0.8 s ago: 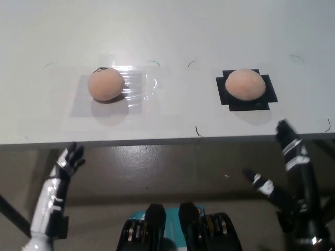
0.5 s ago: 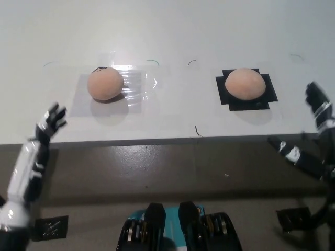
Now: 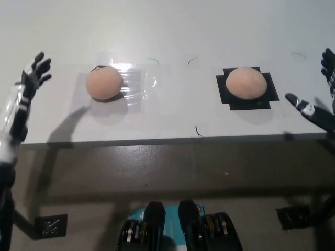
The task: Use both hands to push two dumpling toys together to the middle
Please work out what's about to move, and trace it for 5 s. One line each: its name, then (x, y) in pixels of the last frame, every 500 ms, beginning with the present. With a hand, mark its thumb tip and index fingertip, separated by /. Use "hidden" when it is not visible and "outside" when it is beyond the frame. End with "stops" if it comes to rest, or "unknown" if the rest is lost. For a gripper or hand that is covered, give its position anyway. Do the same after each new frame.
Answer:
peach plush dumpling toy: (104, 82) (104, 82) (103, 81) (103, 81) (103, 81) (103, 84) (111, 92) (131, 96) (147, 101) (148, 106) (146, 110)
peach plush dumpling toy: (247, 83) (247, 83) (247, 82) (247, 82) (246, 82) (247, 83) (238, 79) (225, 82) (208, 86) (182, 93) (179, 97)
left robot hand: (30, 86)/(42, 53) (52, 43)/(64, 10) (93, 34)/(85, 24) (115, 44)/(106, 33) (123, 54)/(115, 42) (118, 61)/(111, 49) (124, 76)/(117, 64) (141, 78)/(136, 66) (156, 78)/(152, 67) (159, 75)/(154, 65) (162, 77)/(157, 68)
right robot hand: (286, 95)/(327, 49) (276, 46)/(310, 13) (258, 32)/(288, 8) (240, 44)/(267, 21) (221, 59)/(247, 32) (222, 61)/(247, 35) (228, 73)/(252, 52) (214, 75)/(239, 55) (197, 78)/(222, 59) (167, 88)/(192, 64) (162, 90)/(185, 66)

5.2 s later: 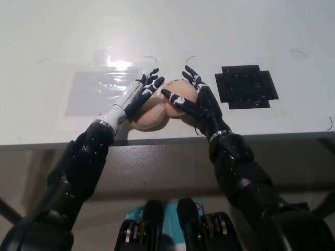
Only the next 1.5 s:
left robot hand: (163, 78)/(158, 69) (155, 75)/(150, 65) (126, 73)/(124, 56) (104, 101)/(109, 74)
right robot hand: (162, 90)/(185, 66) (189, 85)/(214, 61) (209, 91)/(238, 59) (225, 111)/(252, 78)

